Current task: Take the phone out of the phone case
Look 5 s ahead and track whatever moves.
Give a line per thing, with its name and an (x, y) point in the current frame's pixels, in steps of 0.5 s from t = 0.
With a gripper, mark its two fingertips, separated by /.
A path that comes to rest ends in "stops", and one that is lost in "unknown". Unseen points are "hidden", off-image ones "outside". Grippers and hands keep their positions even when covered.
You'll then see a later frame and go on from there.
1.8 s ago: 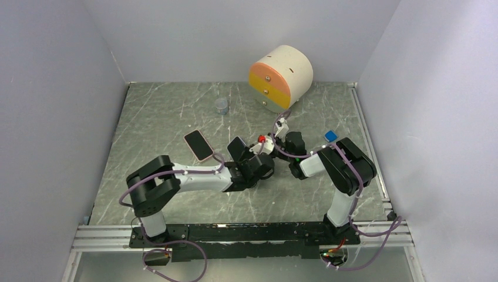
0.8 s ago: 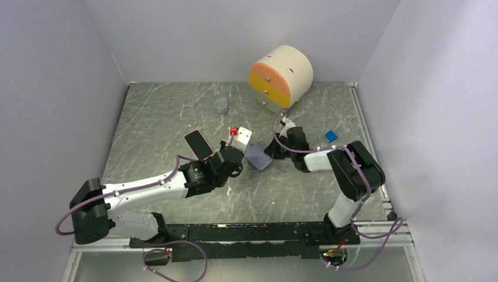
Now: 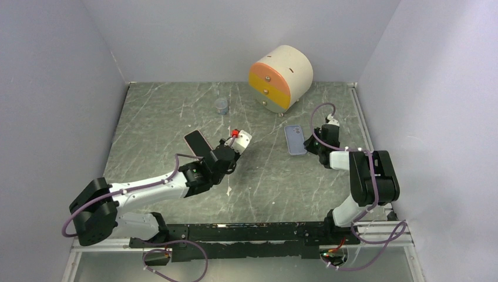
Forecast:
black phone with blue edge: (223, 150) hidden (243, 139) (245, 142) (248, 145) stops
robot's left gripper: (232, 146)/(233, 146) (238, 144)/(238, 144) (246, 139)/(246, 140) (253, 148)/(254, 149) (254, 153)/(254, 154) (251, 148)/(255, 161) (246, 147)/(258, 165) (229, 147)/(247, 148) (239, 156)/(255, 152) (238, 149)/(254, 144) (205, 139)/(224, 131)
robot's right gripper: (305, 143)/(306, 143) (301, 137)/(308, 141) (304, 136)/(312, 140) (306, 135)/(315, 140) (308, 133)/(319, 140) (310, 133)/(321, 140) (312, 136)/(323, 144) (311, 136)/(323, 145) (312, 136)/(324, 145) (311, 136)/(324, 145) (308, 132)/(323, 142)

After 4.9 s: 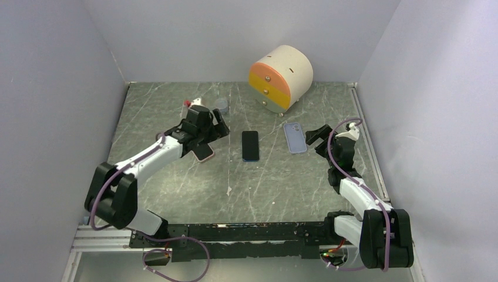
pink phone case: (198, 145) (198, 145) (198, 145) (198, 145) (202, 148) (207, 153) (212, 154) (215, 152) (217, 149) (225, 145) (232, 144)
black phone: (198, 145) (198, 145) (198, 145) (198, 145) (202, 148) (207, 153) (212, 154) (215, 152) (217, 149) (225, 145) (232, 144)
robot's left gripper: (210, 138)/(228, 131) (186, 146)/(204, 137) (188, 145)/(206, 138) (190, 148)/(207, 140) (193, 150)/(207, 142) (200, 155)/(213, 147) (207, 154)/(218, 146) (210, 152)/(220, 144) (209, 150)/(220, 143) (214, 142)/(225, 140) (225, 139)/(231, 142)
robot's right gripper: (308, 132)/(323, 142) (308, 132)/(323, 142) (309, 131)/(324, 142) (308, 131)/(323, 141) (296, 133)/(311, 141) (261, 145)/(278, 145) (232, 152)/(248, 148) (218, 153)/(230, 150) (220, 155)/(221, 155) (237, 149)/(238, 149) (239, 149)/(240, 149)

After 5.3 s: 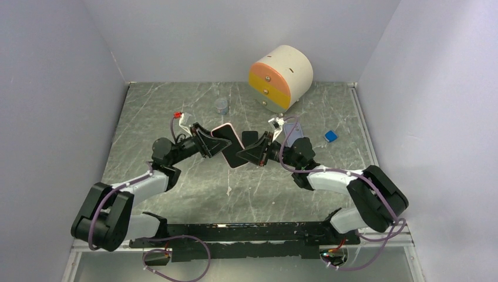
pink phone case: (230, 145) (230, 145) (226, 134) (227, 132) (229, 131) (233, 132) (231, 138) (230, 143) stops
black phone: (230, 145) (230, 145) (226, 134) (227, 132) (229, 131) (233, 132) (231, 138) (230, 143) stops
robot's left gripper: (229, 138)/(231, 141) (230, 138)/(231, 139) (224, 128)/(224, 128) (224, 126)/(225, 125) (227, 127)/(227, 126) (232, 127)/(232, 127) (231, 133)/(232, 133) (228, 138)/(229, 138) (230, 143)/(230, 143) stops
robot's right gripper: (237, 153)/(237, 152) (236, 154)/(239, 147) (234, 154)/(239, 145) (233, 154)/(236, 147) (235, 154)/(237, 149) (239, 153)/(239, 152) (243, 157)/(245, 150) (244, 164)/(245, 152) (242, 169)/(241, 160) (241, 169)/(241, 164) (241, 169)/(240, 164)

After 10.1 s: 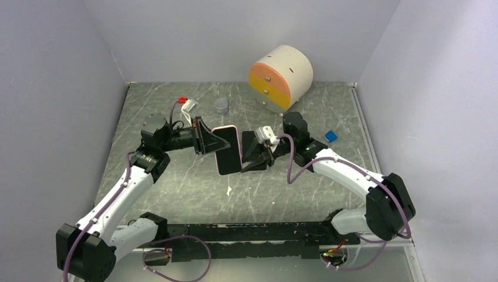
pink phone case: (227, 150) (227, 149) (226, 147) (226, 144) (226, 143) (229, 143) (232, 143) (239, 147) (243, 148) stops
black phone: (227, 150) (227, 149) (226, 147) (226, 144) (226, 143) (229, 143) (232, 143) (238, 146) (241, 148) stops
robot's left gripper: (230, 143)/(230, 144) (231, 142)/(231, 143) (231, 140)/(231, 141) (230, 137)/(230, 138) (230, 136)/(230, 136) (232, 136)/(233, 136) (237, 135)/(237, 136) (239, 140)/(242, 138) (230, 140)/(239, 137) (221, 137)/(236, 138) (240, 150)/(255, 161)
robot's right gripper: (240, 171)/(237, 164) (239, 169)/(237, 163) (238, 167)/(236, 162) (235, 160)/(234, 156) (236, 161)/(235, 156) (233, 153)/(233, 148) (236, 152)/(236, 151) (242, 156)/(242, 156) (246, 157)/(246, 157) stops

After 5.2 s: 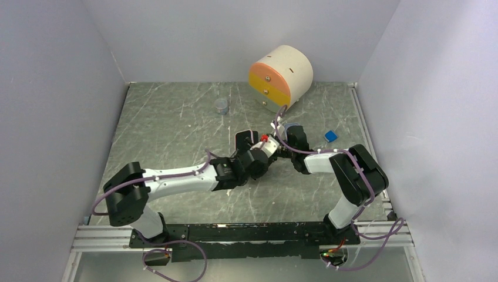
pink phone case: (247, 150) (248, 149) (248, 148) (250, 149) (259, 143) (270, 136) (273, 142) stops
black phone: (244, 150) (246, 149) (246, 148) (245, 149) (236, 147) (227, 147) (219, 151) stops
robot's left gripper: (243, 151)/(257, 163) (243, 153)/(253, 161) (243, 154)/(249, 160) (243, 155)/(243, 155) (242, 156)/(243, 157) (225, 152)/(225, 152) (218, 155)/(218, 156) stops
robot's right gripper: (249, 156)/(249, 156) (250, 155)/(251, 155) (250, 154)/(251, 154) (253, 155)/(254, 155) (266, 146)/(267, 146) (274, 144)/(276, 144) (276, 147)/(281, 148) (274, 143)/(286, 142) (262, 144)/(278, 139) (265, 147)/(281, 141) (269, 146)/(285, 139)

